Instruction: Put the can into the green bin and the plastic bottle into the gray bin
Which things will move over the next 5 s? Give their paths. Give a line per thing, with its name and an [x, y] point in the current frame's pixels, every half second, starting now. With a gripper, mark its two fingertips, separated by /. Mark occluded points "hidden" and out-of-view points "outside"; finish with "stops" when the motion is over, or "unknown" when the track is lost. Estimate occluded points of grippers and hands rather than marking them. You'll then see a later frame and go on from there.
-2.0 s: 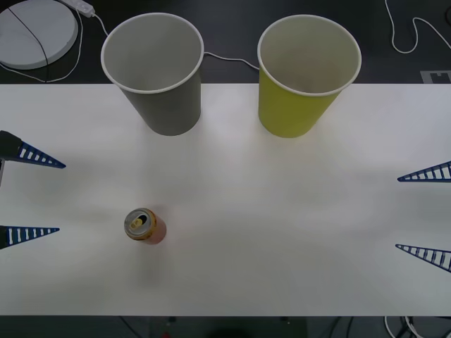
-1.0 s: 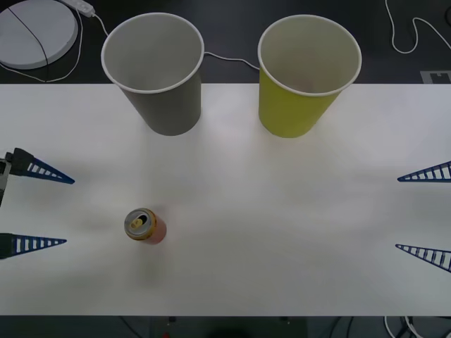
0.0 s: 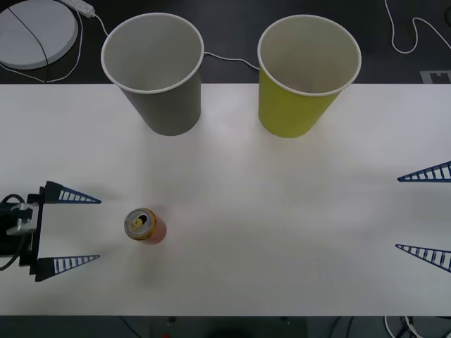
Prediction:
red and gold soda can: [145, 226] [145, 226] [145, 226] [145, 226] [145, 226] [145, 226] [145, 226] [149, 224] [151, 218] [137, 207] [118, 188]
robot's left gripper: [97, 256]/[100, 205] [111, 259]/[109, 211] [123, 261]/[116, 214] [136, 256]/[126, 210] [151, 250]/[139, 205] [169, 247]/[156, 203] [176, 242]/[163, 199] [173, 233]/[165, 208] [168, 222]/[165, 212] [156, 210]/[153, 199] [134, 190]/[131, 179]

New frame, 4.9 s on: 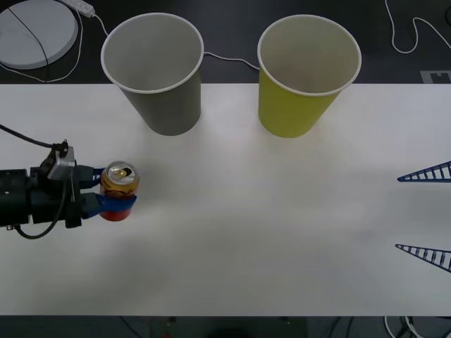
red and gold soda can: [118, 192] [119, 162] [120, 132] [124, 101] [184, 70] [244, 38] [291, 17] [317, 10] [328, 6] [311, 69] [295, 96]
robot's left gripper: [137, 193]/[135, 183] [125, 183]/[123, 172] [125, 144]/[122, 133] [149, 108]/[144, 97] [202, 71]/[197, 60] [257, 52]/[251, 40] [302, 24]/[294, 14] [334, 10]/[324, 2] [343, 10]/[332, 1] [364, 12]/outside [345, 17]/outside

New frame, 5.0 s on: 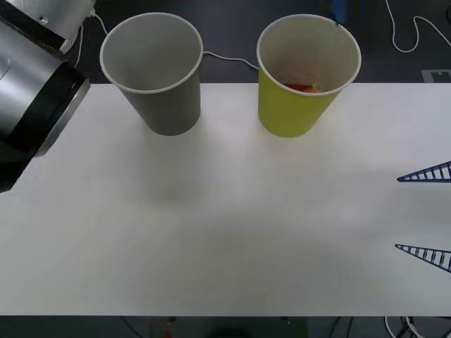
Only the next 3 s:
robot's left gripper: [345, 17]/outside [263, 41]/[238, 4] [179, 78]/[168, 33] [127, 130]/[125, 78] [90, 167]/[93, 114] [56, 190]/[64, 134] [42, 196]/[52, 139]

